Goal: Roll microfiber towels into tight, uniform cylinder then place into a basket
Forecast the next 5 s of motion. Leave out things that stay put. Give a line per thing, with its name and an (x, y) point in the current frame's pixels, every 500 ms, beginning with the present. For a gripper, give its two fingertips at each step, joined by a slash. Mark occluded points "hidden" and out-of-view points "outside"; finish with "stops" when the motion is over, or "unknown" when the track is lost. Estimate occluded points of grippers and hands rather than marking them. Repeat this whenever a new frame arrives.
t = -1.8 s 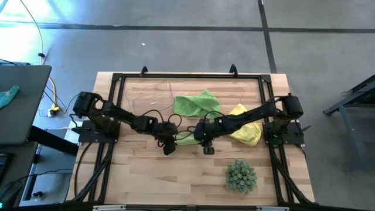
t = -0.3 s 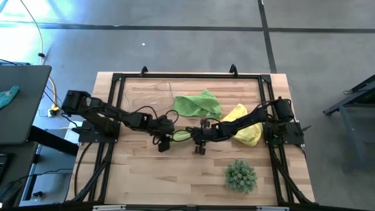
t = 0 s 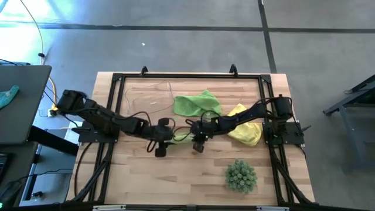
light green towel: (183, 138) (185, 142) (186, 142) (187, 141) (187, 140) (186, 140) (186, 140) (188, 140) (189, 139) (191, 139) (190, 133)
robot's left gripper: (176, 138)/(175, 144) (177, 140)/(177, 146) (176, 142)/(176, 146) (175, 141)/(176, 144) (176, 141)/(177, 144) (175, 135)/(175, 139) (178, 136)/(178, 142) (183, 136)/(184, 144) (183, 135)/(184, 143) (182, 140)/(183, 142) (181, 140)/(181, 140)
robot's right gripper: (196, 144)/(196, 143) (195, 146)/(195, 145) (197, 146)/(197, 143) (196, 146)/(195, 142) (194, 146)/(193, 139) (194, 145)/(194, 139) (194, 144)/(195, 139) (194, 145)/(195, 139) (194, 145)/(195, 140) (200, 143)/(201, 138) (211, 139)/(212, 133)

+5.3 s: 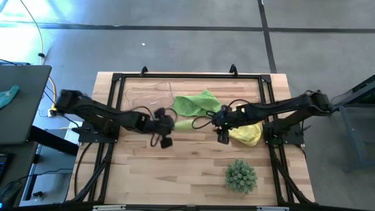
light green towel: (185, 125) (164, 108) (152, 100) (155, 104) (158, 108) (159, 111) (158, 111) (158, 112) stops
robot's left gripper: (176, 127)/(176, 128) (148, 102)/(148, 102) (150, 106)/(150, 106) (155, 107)/(155, 108) (156, 110)/(156, 111) (155, 111)/(155, 111) (153, 112)/(153, 113) (154, 112)/(154, 113) (152, 110)/(153, 116) (155, 103)/(157, 110) (175, 101)/(177, 109)
robot's right gripper: (214, 130)/(214, 124) (215, 128)/(216, 121) (218, 132)/(219, 126) (224, 126)/(225, 120) (227, 125)/(229, 120) stops

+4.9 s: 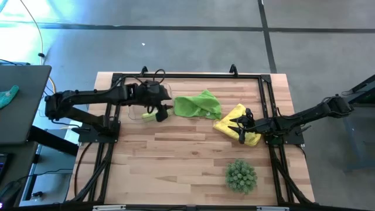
yellow towel: (240, 126) (240, 126) (240, 126) (240, 126) (240, 126) (240, 126) (237, 130) (224, 131) (214, 130) (212, 130) (209, 131)
robot's left gripper: (172, 100)/(174, 107) (180, 116)/(180, 124) (183, 131)/(182, 140) (185, 137)/(184, 146) (186, 136)/(186, 145) (186, 136)/(186, 145) (186, 137)/(185, 146) (187, 132)/(187, 141) (198, 124)/(200, 132) (202, 122)/(202, 131) (202, 129)/(202, 133)
robot's right gripper: (228, 126)/(229, 120) (228, 126)/(229, 120) (226, 122)/(227, 117) (227, 116)/(230, 112) (239, 115)/(243, 113) (241, 114)/(245, 112) (237, 115)/(237, 115) (217, 118)/(217, 117) (213, 122)/(213, 122) (210, 123)/(210, 123) (209, 120)/(209, 120)

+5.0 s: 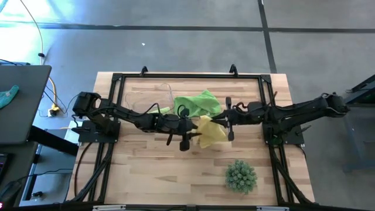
yellow towel: (209, 131) (207, 134) (204, 135) (200, 136) (193, 141) (187, 147) (182, 150) (180, 151) (182, 150) (185, 148) (197, 150)
robot's left gripper: (202, 129)/(202, 133) (200, 140)/(200, 140) (185, 127)/(185, 127) (192, 125)/(192, 125) (191, 127)/(191, 127) (167, 149)/(167, 149) (161, 158)/(161, 158) (160, 160)/(160, 160) (162, 155)/(161, 156) (162, 147)/(162, 152) (192, 144)/(191, 149)
robot's right gripper: (209, 120)/(209, 120) (209, 121)/(209, 119) (209, 128)/(209, 122) (207, 143)/(206, 138) (210, 144)/(211, 139) (203, 144)/(203, 138) (199, 149)/(199, 144) (198, 148)/(198, 142) (196, 146)/(196, 145) (202, 140)/(202, 140) (203, 148)/(203, 148)

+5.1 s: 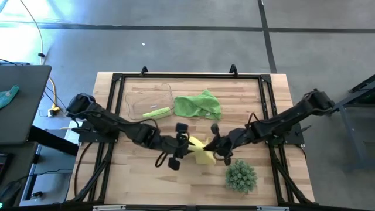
yellow towel: (200, 151) (199, 156) (201, 151) (201, 150) (201, 150) (198, 150) (192, 148) (186, 147) (180, 147) (176, 147) (175, 148)
robot's left gripper: (195, 145)/(194, 150) (201, 148)/(199, 153) (200, 152)/(198, 157) (200, 141)/(199, 146) (201, 144)/(199, 151) (204, 148)/(203, 150) (193, 146)/(193, 146) (176, 142)/(176, 142) (162, 141)/(162, 141) (163, 144)/(163, 144) (164, 144)/(164, 144)
robot's right gripper: (203, 149)/(203, 149) (204, 149)/(204, 149) (202, 140)/(202, 140) (204, 141)/(204, 141) (204, 141)/(204, 141) (204, 138)/(204, 138) (206, 140)/(206, 140) (200, 146)/(199, 144) (203, 148)/(203, 143) (188, 137)/(189, 132) (185, 136)/(186, 129)

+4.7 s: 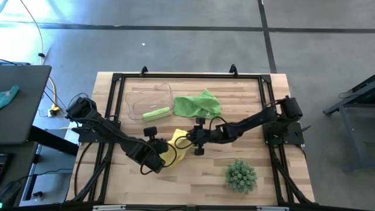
yellow towel: (175, 148) (175, 148) (176, 147) (184, 145) (194, 143) (195, 144) (195, 147) (195, 149) stops
robot's left gripper: (163, 144)/(163, 144) (164, 144)/(164, 144) (164, 144)/(164, 144) (173, 146)/(174, 151) (193, 147)/(193, 154) (194, 155)/(193, 161) (200, 150)/(199, 157) (193, 169)/(190, 174) (187, 169)/(185, 174) (181, 177)/(178, 183) (198, 155)/(198, 161)
robot's right gripper: (187, 138)/(187, 133) (185, 134)/(185, 128) (185, 133)/(185, 133) (199, 137)/(199, 137) (198, 140)/(198, 140) (200, 136)/(200, 136) (202, 146)/(202, 146) (202, 141)/(202, 141) (201, 139)/(201, 139) (205, 134)/(205, 134) (205, 144)/(205, 144)

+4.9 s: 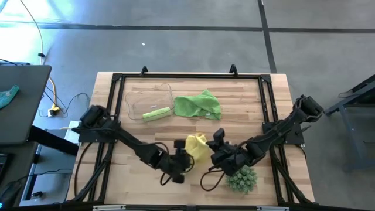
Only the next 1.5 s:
robot's left gripper: (193, 157)/(193, 163) (205, 153)/(205, 160) (197, 156)/(196, 162) (189, 165)/(188, 171)
robot's right gripper: (206, 143)/(206, 143) (203, 138)/(203, 138) (202, 135)/(202, 135) (201, 134)/(201, 134)

